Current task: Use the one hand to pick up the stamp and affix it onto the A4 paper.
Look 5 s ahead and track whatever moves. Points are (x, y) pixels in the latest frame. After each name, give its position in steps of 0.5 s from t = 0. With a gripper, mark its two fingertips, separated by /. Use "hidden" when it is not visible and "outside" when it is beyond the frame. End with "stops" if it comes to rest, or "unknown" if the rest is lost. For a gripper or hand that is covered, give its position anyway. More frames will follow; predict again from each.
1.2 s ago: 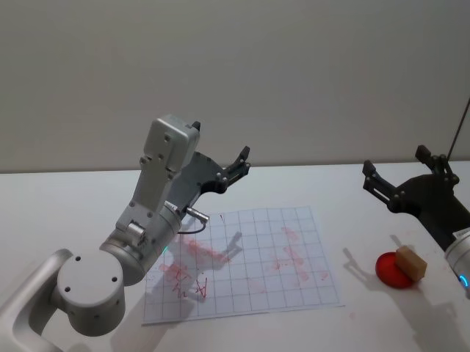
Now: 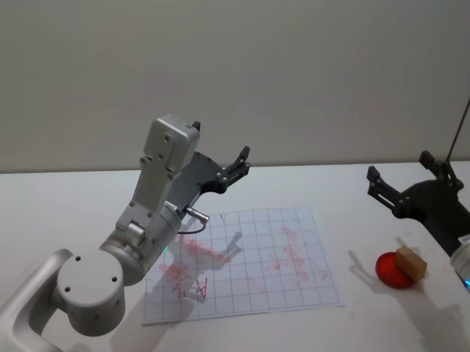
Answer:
wooden block stamp: (410, 263) (410, 263) (410, 263) (410, 263) (410, 263) (394, 249) (373, 232) (352, 215) (297, 219) (270, 241) (270, 251)
robot's right gripper: (372, 175)/(421, 160) (399, 216)/(447, 202) (409, 254)/(454, 239) (399, 271)/(441, 254) (394, 274)/(427, 259) (402, 271)/(416, 265) (396, 259)/(405, 255) (350, 225)/(359, 219) (289, 229)/(296, 223) (266, 250)/(272, 243) (270, 263)/(276, 256)

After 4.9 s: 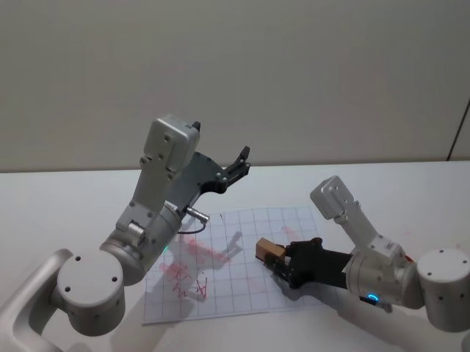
wooden block stamp: (270, 252) (268, 246) (267, 239) (296, 217) (357, 206) (410, 221) (414, 230) (406, 241) (395, 254) (387, 260) (386, 258)
robot's right gripper: (269, 261)/(275, 254) (269, 270)/(275, 263) (263, 263)/(269, 256) (284, 217)/(291, 211) (360, 212)/(368, 206) (413, 235)/(422, 230) (409, 235)/(418, 230) (404, 253)/(413, 248) (389, 259)/(398, 254) (375, 262)/(396, 249) (366, 266)/(401, 244)

